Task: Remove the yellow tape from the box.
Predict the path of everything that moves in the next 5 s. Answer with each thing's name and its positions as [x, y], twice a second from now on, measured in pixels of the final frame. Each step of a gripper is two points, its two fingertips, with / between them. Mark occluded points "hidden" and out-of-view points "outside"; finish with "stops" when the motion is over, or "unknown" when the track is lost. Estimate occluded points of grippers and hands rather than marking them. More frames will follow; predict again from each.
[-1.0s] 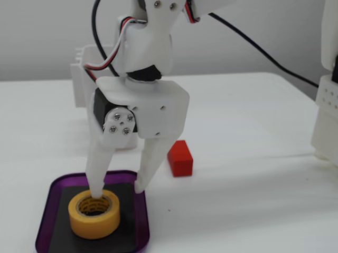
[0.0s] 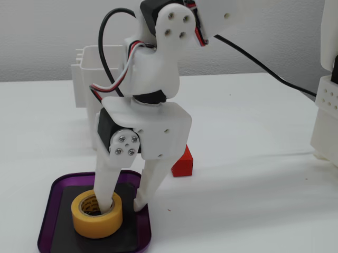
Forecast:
yellow tape roll: [97, 214] [111, 207] [117, 131] [197, 153] [220, 189] [216, 192] [213, 195] stops
gripper: [135, 186]/[140, 196] [136, 188]/[136, 188] [130, 107]/[130, 108] [208, 139]/[208, 139] [222, 163]/[223, 164] [221, 149]/[233, 161] [234, 76]/[248, 85] [245, 118]/[255, 129] [254, 142]/[262, 152] [255, 141]/[256, 141] [255, 141]/[256, 141]

